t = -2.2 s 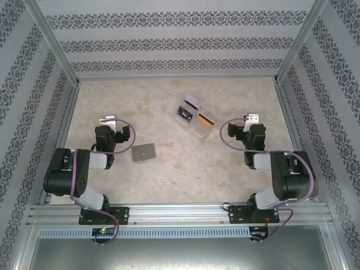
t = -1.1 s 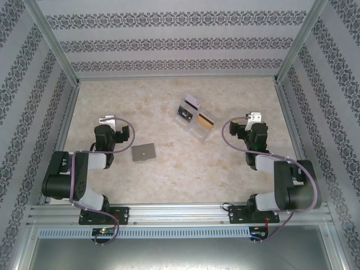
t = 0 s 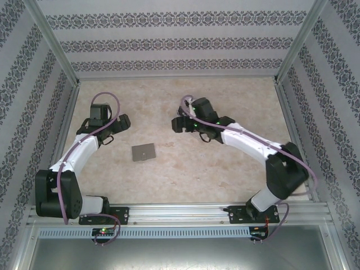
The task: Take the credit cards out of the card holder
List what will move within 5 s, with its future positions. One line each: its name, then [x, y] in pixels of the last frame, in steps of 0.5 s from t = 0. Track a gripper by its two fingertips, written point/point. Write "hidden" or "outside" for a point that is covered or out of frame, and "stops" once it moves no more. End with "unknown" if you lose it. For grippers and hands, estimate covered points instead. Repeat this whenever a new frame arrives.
grey card holder: [143, 152] [143, 152] [143, 152] [143, 152] [144, 152] [151, 156] [157, 158] [159, 158] [160, 158] [161, 157] [162, 156]
clear acrylic card stand: [196, 118] [196, 118] [200, 115] [203, 113] stops
robot's left gripper: [108, 127]/[126, 120] [114, 132]/[131, 126] [123, 137]/[141, 132] [129, 145]/[148, 143] [136, 145]/[154, 143] [141, 154]/[157, 153] [150, 162]/[161, 160] [151, 162]/[159, 159] [152, 161]/[160, 158] [153, 160]/[160, 157] [157, 158]/[162, 155]
robot's right gripper: [175, 123]/[191, 120] [168, 132]/[181, 131] [173, 129]/[187, 127] [176, 127]/[190, 126] [175, 127]/[189, 128] [175, 126]/[189, 127] [177, 136]/[189, 136] [169, 154]/[175, 154] [167, 155]/[172, 154] stops

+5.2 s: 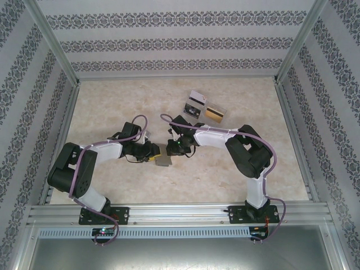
grey card holder: [163, 155] [163, 155] [163, 154] [162, 154] [161, 154] [164, 150] [167, 144] [165, 143] [166, 145] stops
robot's left gripper: [159, 156]/[161, 154] [160, 153]/[161, 152] [160, 153]/[161, 152] [159, 153]/[160, 152] [158, 153]/[160, 152] [149, 150]/[162, 143] [128, 139]/[142, 129] [132, 141]/[145, 130] [153, 144]/[161, 139] [173, 141]/[175, 140] [174, 142]/[175, 142]
robot's right gripper: [168, 153]/[171, 153] [164, 146]/[170, 146] [162, 149]/[168, 149] [165, 150]/[168, 150] [171, 152]/[174, 152] [172, 148]/[173, 148] [171, 134]/[172, 134] [165, 131]/[166, 131] [186, 144]/[186, 144] [188, 143]/[189, 143] [183, 137]/[186, 137]

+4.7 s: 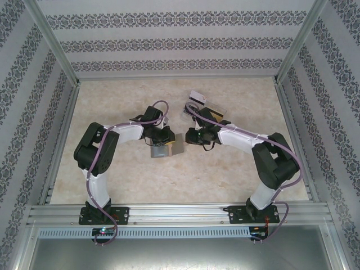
grey card holder: [167, 146] [167, 147] [168, 146] [168, 146] [168, 146] [168, 146] [171, 146] [174, 145] stops
robot's left gripper: [174, 141]/[176, 141] [174, 143]/[174, 142] [162, 138]/[169, 135] [155, 147]/[165, 143] [155, 147]/[166, 143] [165, 147]/[173, 143] [172, 143]/[177, 140] [175, 142]/[176, 141] [166, 141]/[172, 137] [162, 145]/[170, 141] [161, 146]/[169, 142]
robot's right gripper: [187, 139]/[191, 139] [178, 143]/[180, 143] [179, 147]/[180, 148] [179, 148]/[181, 148] [179, 148]/[181, 148] [179, 148]/[180, 148] [179, 141]/[183, 141] [177, 145]/[181, 145] stops

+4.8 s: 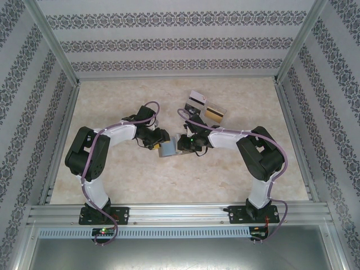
robot's left gripper: [161, 146]/[169, 141] [163, 146]/[168, 143] [168, 143]/[172, 141] [175, 141]/[180, 138] [175, 140]/[182, 135] [173, 140]/[176, 138] [173, 143]/[176, 140] [173, 143]/[176, 141] [174, 142]/[177, 140] [171, 142]/[174, 140] [171, 142]/[174, 141]
robot's right gripper: [179, 147]/[182, 147] [179, 147]/[182, 147] [179, 147]/[182, 147] [181, 142]/[185, 143] [188, 138]/[192, 138] [183, 140]/[186, 141] [183, 143]/[187, 143] stops

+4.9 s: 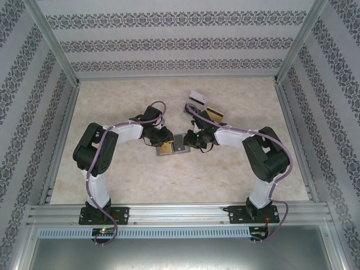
black credit card: [179, 143] [178, 143] [177, 143] [175, 143] [168, 143] [166, 143] [166, 143] [165, 143] [159, 138] [155, 123] [156, 114]
robot's left gripper: [171, 142]/[174, 141] [170, 141]/[173, 140] [170, 145]/[173, 144] [171, 144]/[171, 144] [166, 144]/[167, 144] [164, 144]/[165, 144] [164, 145]/[166, 143] [166, 144]/[167, 144] [157, 139]/[157, 139] [152, 121]/[152, 121] [153, 114]/[153, 114]
robot's right gripper: [184, 143]/[186, 143] [183, 144]/[184, 144] [181, 144]/[182, 145] [181, 145]/[182, 145] [181, 145]/[182, 145] [176, 140]/[179, 140] [172, 142]/[175, 142] [172, 142]/[175, 143] [171, 137]/[176, 138] [161, 112]/[167, 117] [158, 108]/[160, 110]

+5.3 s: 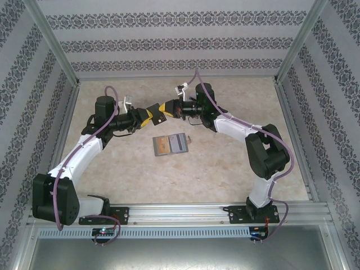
black credit card: [156, 114] [171, 110] [186, 105] [192, 107] [192, 109] [193, 111] [193, 111] hidden [193, 110] stops
robot's left gripper: [151, 117]/[152, 115] [138, 121]/[146, 112] [121, 127]/[135, 116] [120, 129]/[134, 119] [120, 129]/[135, 119] [121, 129]/[135, 119] [121, 133]/[135, 123] [123, 141]/[136, 130] [142, 142]/[152, 135] [157, 143]/[160, 140] [157, 144]/[159, 143]
robot's right gripper: [160, 109]/[160, 109] [174, 104]/[174, 104] [186, 97]/[186, 97] [190, 100]/[190, 100] [191, 103]/[191, 103] [191, 105]/[194, 102] [184, 108]/[192, 103] [162, 128]/[171, 128] [164, 133]/[169, 134] [168, 138]/[170, 139] [167, 139]/[169, 140]

